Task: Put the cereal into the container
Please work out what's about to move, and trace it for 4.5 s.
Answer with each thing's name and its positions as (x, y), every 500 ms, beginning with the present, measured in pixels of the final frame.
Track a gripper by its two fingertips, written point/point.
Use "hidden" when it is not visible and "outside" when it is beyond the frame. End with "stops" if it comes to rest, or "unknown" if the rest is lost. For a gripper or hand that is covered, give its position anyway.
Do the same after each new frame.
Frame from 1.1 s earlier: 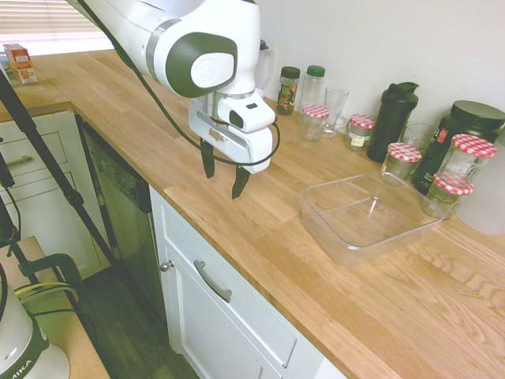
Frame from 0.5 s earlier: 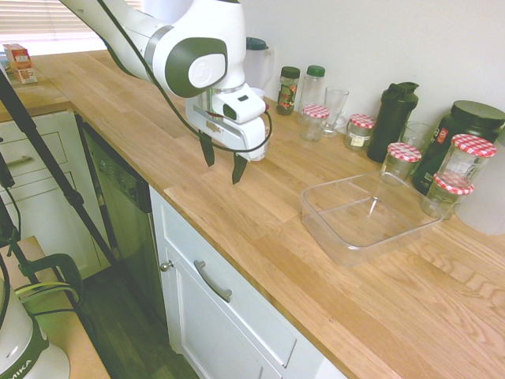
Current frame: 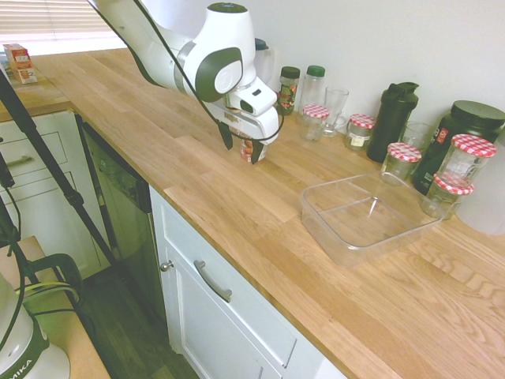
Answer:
small printed cereal can: (254, 142) (254, 142) (254, 142) (266, 142) (301, 143) (336, 144) (354, 159) (359, 186) (364, 214) (365, 217)
gripper: (255, 159)/(231, 145) (264, 149)/(241, 139) (266, 148)/(243, 138) (264, 148)/(244, 140) (284, 131)/(264, 122) (340, 135)/(316, 122) (385, 184)/(359, 165) (383, 222)/(360, 202) (376, 230)/(354, 209) (377, 233)/(352, 209)

